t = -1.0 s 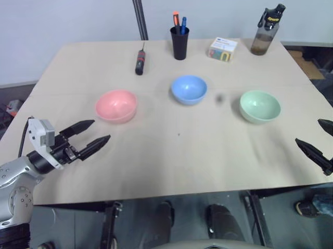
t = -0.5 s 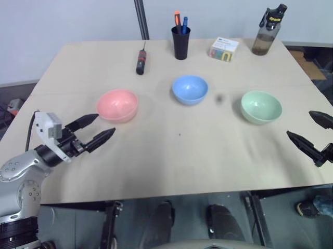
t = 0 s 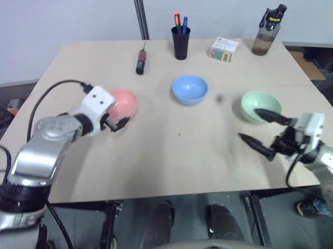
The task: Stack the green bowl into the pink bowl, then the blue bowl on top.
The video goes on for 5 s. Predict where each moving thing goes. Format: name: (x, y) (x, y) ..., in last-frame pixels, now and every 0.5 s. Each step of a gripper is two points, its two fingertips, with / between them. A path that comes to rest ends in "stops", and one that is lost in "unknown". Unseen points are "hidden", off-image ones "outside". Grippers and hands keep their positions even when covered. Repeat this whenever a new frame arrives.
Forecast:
pink bowl: (117, 106) (142, 114) (167, 121) (184, 125) (180, 125) (177, 125) (177, 125) (177, 125) (177, 126) (175, 127) (173, 127)
green bowl: (261, 107) (261, 107) (261, 107) (260, 107) (258, 106) (258, 105) (249, 102) (177, 120) (177, 122) (175, 123) (173, 122)
left gripper: (113, 105)/(130, 118) (140, 116)/(150, 128) (167, 128)/(170, 139) (182, 127)/(181, 142) (163, 114)/(168, 135) (144, 103)/(155, 128) (140, 104)/(153, 128) (124, 110)/(139, 131) (120, 107)/(136, 127) (103, 107)/(126, 123) (96, 114)/(121, 126)
right gripper: (254, 110)/(238, 133) (251, 116)/(234, 140) (248, 123)/(231, 146) (247, 125)/(231, 147) (251, 120)/(240, 133) (254, 114)/(248, 119) (238, 113)/(232, 117) (177, 123)/(173, 136) (203, 79)/(196, 106) (193, 84)/(190, 107) (191, 95)/(189, 103)

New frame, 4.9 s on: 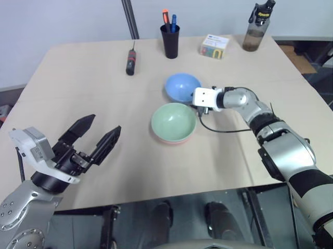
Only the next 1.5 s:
blue bowl: (183, 88) (189, 78) (177, 104) (177, 118)
left gripper: (95, 115)/(121, 126) (99, 111)/(124, 124) (108, 107)/(130, 122) (110, 119)/(129, 137)
right gripper: (190, 95)/(189, 105) (191, 93)/(190, 98) (186, 108)/(186, 117) (210, 105)/(205, 128)

